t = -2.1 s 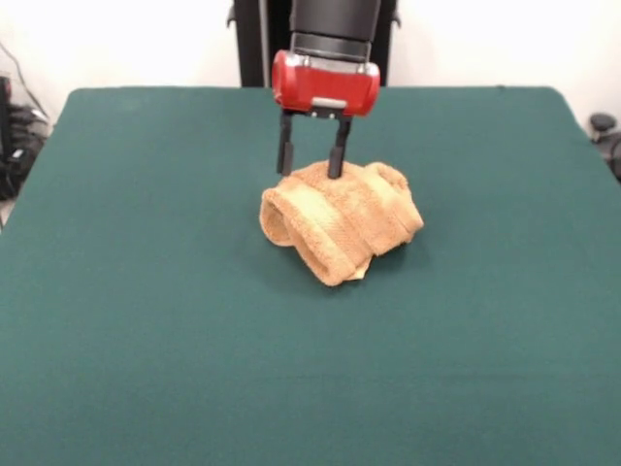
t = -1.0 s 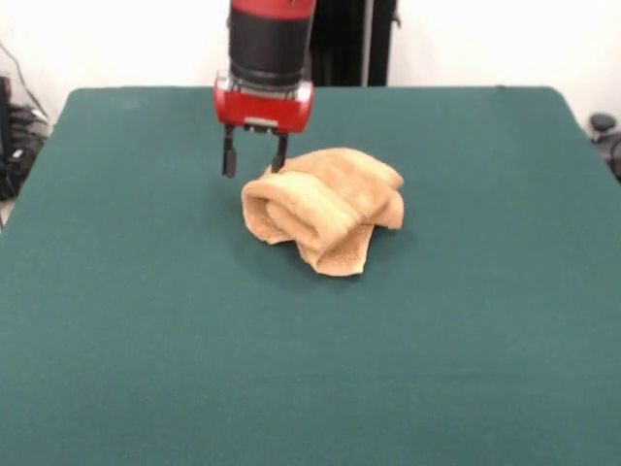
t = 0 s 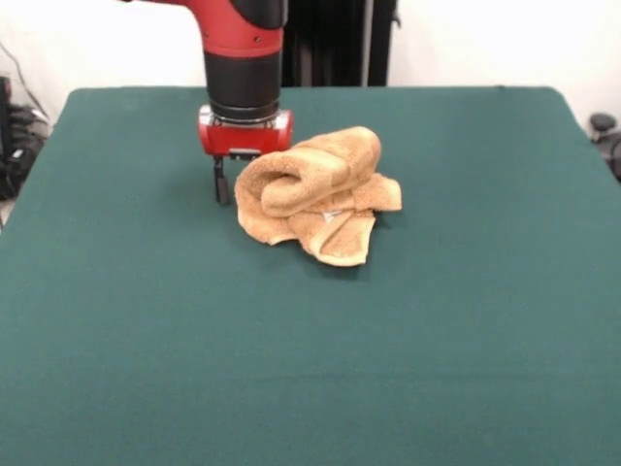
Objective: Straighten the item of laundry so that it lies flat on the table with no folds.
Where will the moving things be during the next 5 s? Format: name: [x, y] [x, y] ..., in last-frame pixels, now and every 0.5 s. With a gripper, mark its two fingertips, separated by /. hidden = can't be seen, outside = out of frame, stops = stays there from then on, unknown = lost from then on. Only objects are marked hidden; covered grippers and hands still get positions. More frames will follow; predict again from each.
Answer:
gripper: [264, 201]/[231, 199] [263, 202]/[231, 202] [262, 201]/[231, 203] [261, 200]/[231, 204] [260, 200]/[231, 204] [260, 200]/[231, 204] [261, 200]/[231, 204] [262, 201]/[232, 205] [264, 204]/[233, 206] [267, 212]/[234, 212] [267, 212]/[233, 213]

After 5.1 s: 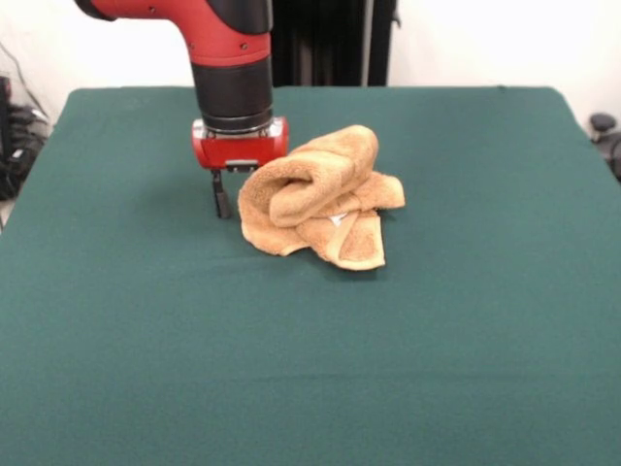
orange towel: [320, 199] [322, 200] [339, 208] [362, 218] [362, 219] [364, 220] [364, 221] stops
gripper: [267, 212]/[233, 213] [267, 214]/[233, 214] [283, 221]/[250, 216] [299, 239]/[266, 233] [299, 242]/[265, 237] [300, 245]/[266, 241] [301, 247]/[265, 244] [300, 247]/[265, 244] [297, 249]/[265, 245] stops

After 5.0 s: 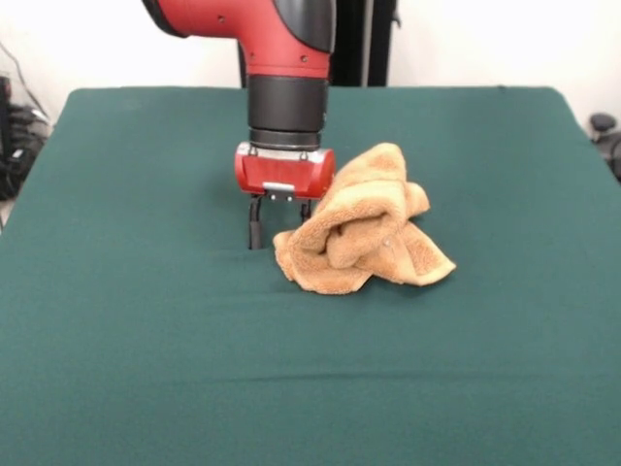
orange towel: [364, 225] [361, 225] [358, 225] [356, 223] [350, 220] [327, 218] [303, 222] [284, 224] [260, 225] [245, 226] [244, 226]
gripper: [297, 252]/[263, 247] [296, 253]/[264, 249] [278, 252]/[276, 252] [277, 251]/[276, 251] [274, 222]/[272, 221] [249, 210]/[247, 210] [224, 209]/[222, 208] [205, 206]/[204, 205] [178, 202]/[177, 201] [159, 202]/[157, 201] [163, 194]/[161, 193]

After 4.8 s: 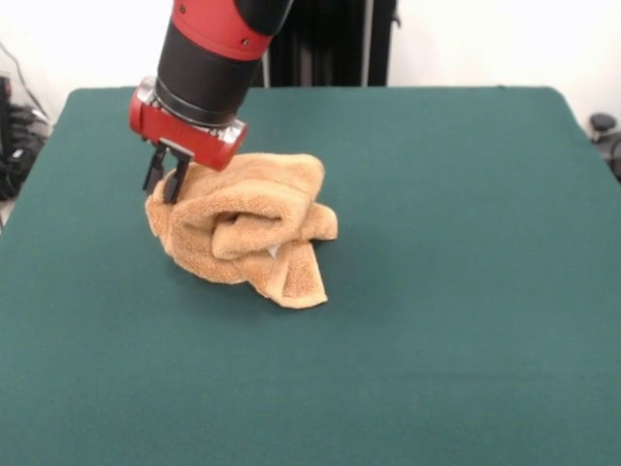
orange towel: [243, 226] [245, 226] [252, 225] [270, 216] [270, 215] [270, 215] [272, 214] [277, 212] [279, 210] [281, 208] [286, 204]
gripper: [160, 195]/[158, 195] [166, 195]/[164, 194] [178, 192]/[176, 192] [209, 169]/[208, 168] [210, 166]/[209, 165] [211, 166]/[210, 166] [216, 168]/[215, 168] [234, 157]/[232, 156] [234, 152]/[232, 151] [236, 151]/[235, 150] [245, 143]/[244, 142]

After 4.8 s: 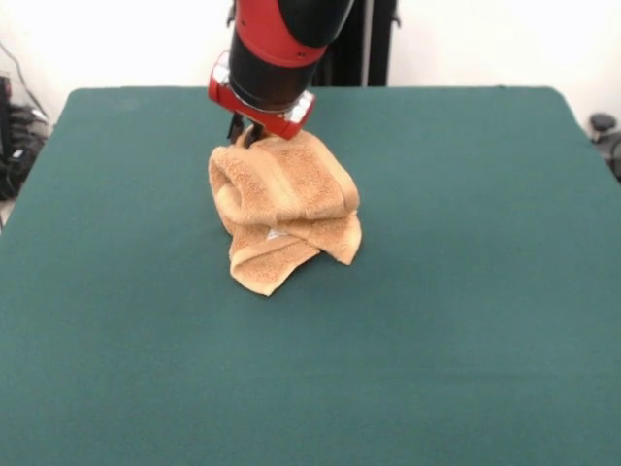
orange towel: [283, 206] [290, 202] [294, 190] [300, 188] [305, 186] [308, 187] [311, 185] [321, 181] [337, 181] [347, 182] [356, 180]
gripper: [242, 145]/[240, 144] [253, 135]/[252, 134] [273, 110]/[272, 110] [302, 117]/[300, 116] [320, 113]/[318, 112] [335, 118]/[334, 117] [342, 118]/[341, 117] [358, 110]/[356, 109] [390, 119]/[389, 118] [402, 115]/[401, 114] [412, 106]/[412, 105]

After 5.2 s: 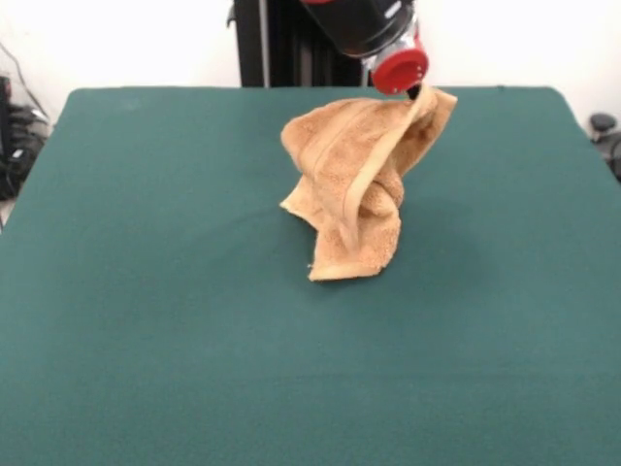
orange towel: [360, 179] [382, 184] [384, 181] [383, 182] [381, 183] [381, 181] [380, 177] [383, 172] [388, 169] [380, 175] [374, 179]
gripper: [418, 99]/[418, 98] [429, 71]/[429, 69] [396, 62]/[395, 60] [370, 70]/[370, 68] [348, 82]/[348, 81] [348, 81]/[348, 79] [352, 71]/[351, 70] [360, 64]/[360, 63] [359, 67]/[358, 66] [310, 97]/[309, 96] [310, 103]/[308, 102]

